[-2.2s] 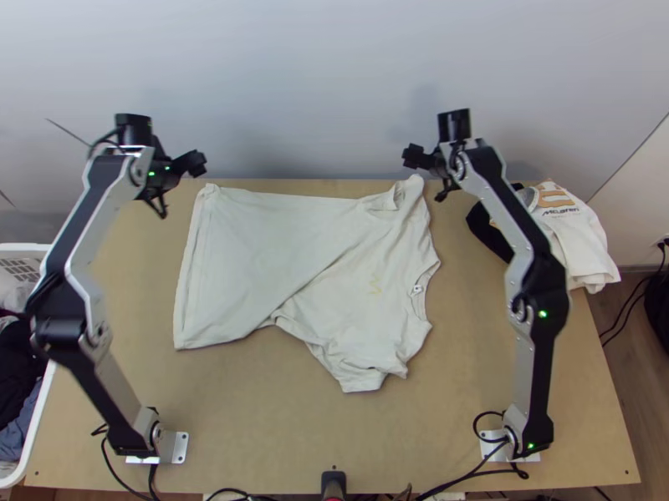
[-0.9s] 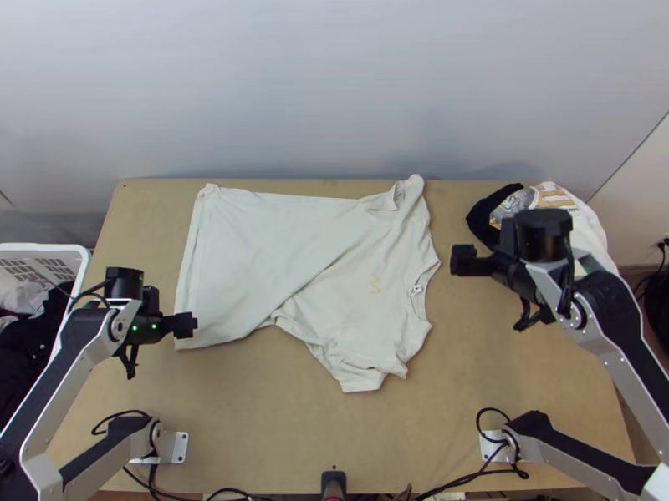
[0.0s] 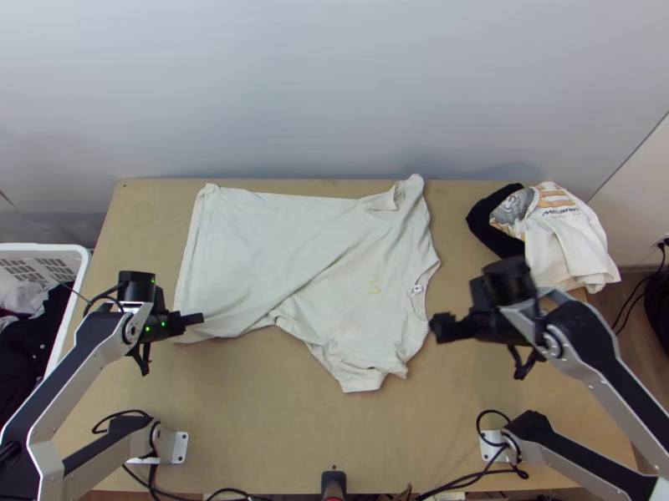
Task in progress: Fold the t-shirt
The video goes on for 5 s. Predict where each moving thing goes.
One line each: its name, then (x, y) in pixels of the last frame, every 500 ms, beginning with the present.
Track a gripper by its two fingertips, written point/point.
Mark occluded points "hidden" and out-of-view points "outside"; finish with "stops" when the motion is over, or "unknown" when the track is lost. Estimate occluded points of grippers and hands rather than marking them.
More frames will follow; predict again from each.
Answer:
robot's left gripper: (180, 324)/(180, 324) (166, 303)/(166, 303) (162, 294)/(162, 294) (160, 294)/(160, 294) (155, 292)/(155, 292) (160, 274)/(160, 274) (146, 299)/(179, 287) (155, 318)/(184, 310) (169, 307)/(169, 307) (160, 310)/(168, 308) (155, 324)/(186, 317)
robot's right gripper: (426, 324)/(464, 319) (401, 364)/(433, 355) (388, 369)/(406, 362) (410, 354)/(410, 354) (430, 335)/(431, 335) (408, 287)/(422, 288) (408, 300)/(442, 304) (400, 340)/(435, 338) (399, 350)/(406, 349) (411, 351)/(411, 351) (423, 357)/(423, 357)

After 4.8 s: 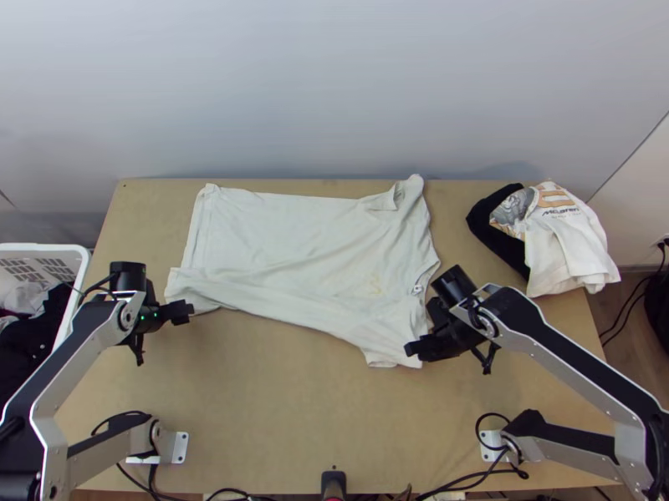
off-white t-shirt: (310, 264) (310, 267) (310, 269) (310, 283) (310, 299) (310, 305) stops
robot's left gripper: (152, 322)/(182, 315) (162, 319)/(186, 313) (173, 310)/(173, 310) (163, 339)/(163, 339) (160, 375)/(160, 375) (137, 365)/(175, 370) (149, 287)/(184, 276) (165, 254)/(195, 241) (177, 257)/(205, 247) (184, 250)/(187, 249) (181, 245)/(181, 245)
robot's right gripper: (419, 356)/(419, 356) (427, 360)/(428, 360) (430, 364)/(430, 364) (435, 389)/(435, 389) (438, 409)/(438, 409) (418, 399)/(450, 382) (405, 290)/(440, 290) (410, 230)/(446, 238) (410, 199)/(445, 207) (375, 205)/(406, 207) (358, 207)/(387, 206)

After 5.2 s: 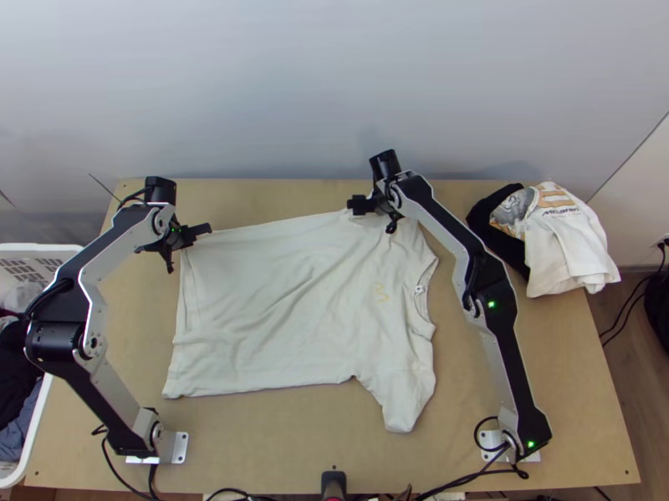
off-white t-shirt: (310, 305) (309, 297) (303, 282) (296, 269) (296, 281) (298, 289) stops
robot's left gripper: (181, 243)/(181, 243) (179, 233)/(179, 233) (166, 202)/(166, 202) (161, 201)/(161, 201) (162, 215)/(162, 215) (168, 251)/(168, 251) (169, 272)/(175, 270) (147, 303)/(183, 295) (142, 335)/(178, 330) (164, 328)/(169, 327) (169, 317)/(169, 317)
robot's right gripper: (359, 205)/(383, 205) (378, 192)/(378, 192) (398, 147)/(398, 147) (404, 171)/(405, 171) (402, 223)/(402, 223) (398, 267)/(398, 267) (396, 282)/(420, 278) (408, 283)/(446, 279) (407, 317)/(445, 309) (405, 341)/(441, 331) (393, 373)/(426, 361)

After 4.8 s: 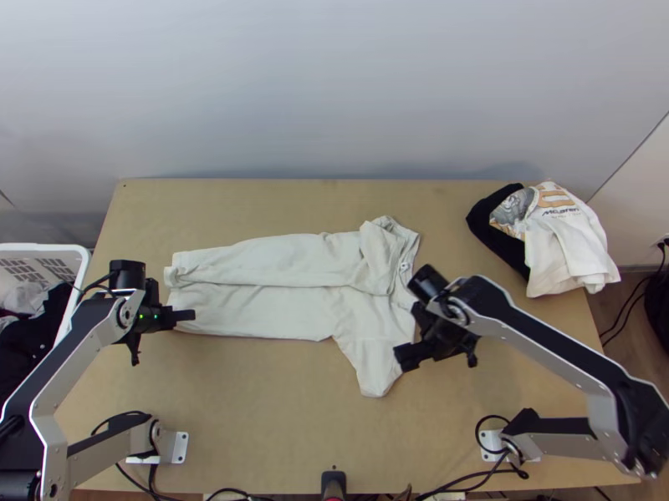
off-white t-shirt: (300, 292) (300, 292) (299, 288) (298, 278) (295, 263) (294, 255) (295, 257) (296, 256) (299, 255) (303, 254) (313, 250)
robot's left gripper: (169, 320)/(169, 320) (167, 315)/(167, 315) (165, 312)/(165, 312) (159, 290)/(159, 290) (151, 238)/(151, 238) (156, 246)/(180, 238) (154, 265)/(187, 256) (162, 273)/(194, 265) (176, 279)/(204, 273) (195, 265)/(197, 264) (201, 221)/(203, 220)
robot's right gripper: (401, 368)/(436, 356) (386, 372)/(415, 362) (394, 344)/(394, 344) (398, 286)/(398, 286) (401, 225)/(401, 225) (395, 221)/(405, 221) (390, 218)/(424, 221) (362, 225)/(397, 223) (349, 229)/(384, 225) (336, 242)/(369, 236) (328, 271)/(359, 263)

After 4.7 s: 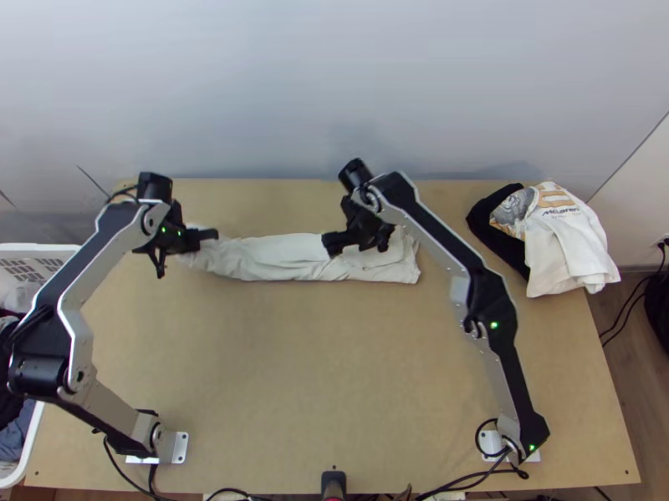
off-white t-shirt: (304, 254) (319, 248) (334, 243) (352, 245) (363, 253) (369, 254) stops
robot's left gripper: (195, 248)/(197, 248) (212, 211)/(214, 210) (262, 196)/(264, 195) (340, 211)/(342, 211) (389, 237)/(396, 239) (378, 208)/(416, 218) (244, 187)/(287, 188) (166, 219)/(208, 212) (145, 237)/(186, 225) (142, 240)/(183, 228) (141, 242)/(182, 230)
robot's right gripper: (329, 255)/(362, 247) (329, 270)/(361, 262) (364, 222)/(400, 220) (418, 206)/(457, 211) (451, 207)/(489, 218) (457, 215)/(495, 227) (393, 220)/(429, 219) (355, 270)/(381, 239) (357, 300)/(369, 265) (358, 282)/(371, 250) (359, 258)/(367, 240)

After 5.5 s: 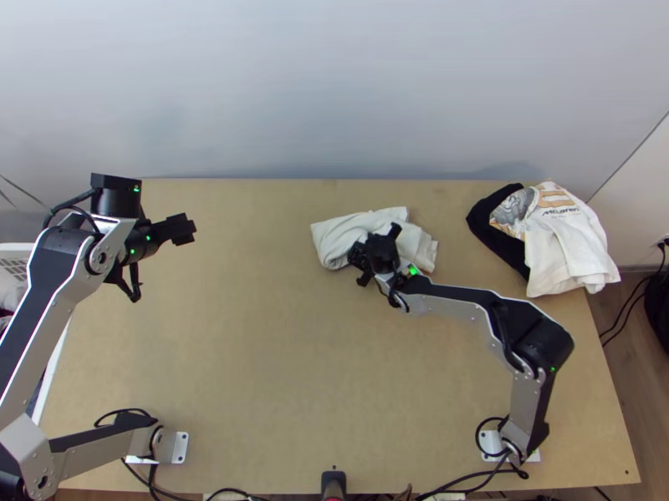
off-white t-shirt: (374, 241) (386, 204) (489, 153) (590, 180) (567, 222) (558, 233) (553, 239) stops
robot's left gripper: (142, 239)/(183, 228) (139, 236)/(180, 224) (134, 238)/(176, 225) (132, 245)/(173, 233) (117, 251)/(159, 237) (118, 256)/(160, 242) (116, 262)/(158, 248) (107, 273)/(149, 259) (100, 272)/(142, 257) (80, 282)/(125, 264) (69, 321)/(114, 302)
robot's right gripper: (368, 236)/(371, 232) (388, 193)/(392, 190) (507, 136)/(515, 134) (617, 178)/(626, 177) (574, 213)/(580, 213) (542, 225)/(576, 224) (545, 182)/(594, 185) (526, 215)/(565, 220) (535, 187)/(576, 193) (526, 173)/(574, 180) (489, 261)/(536, 261)

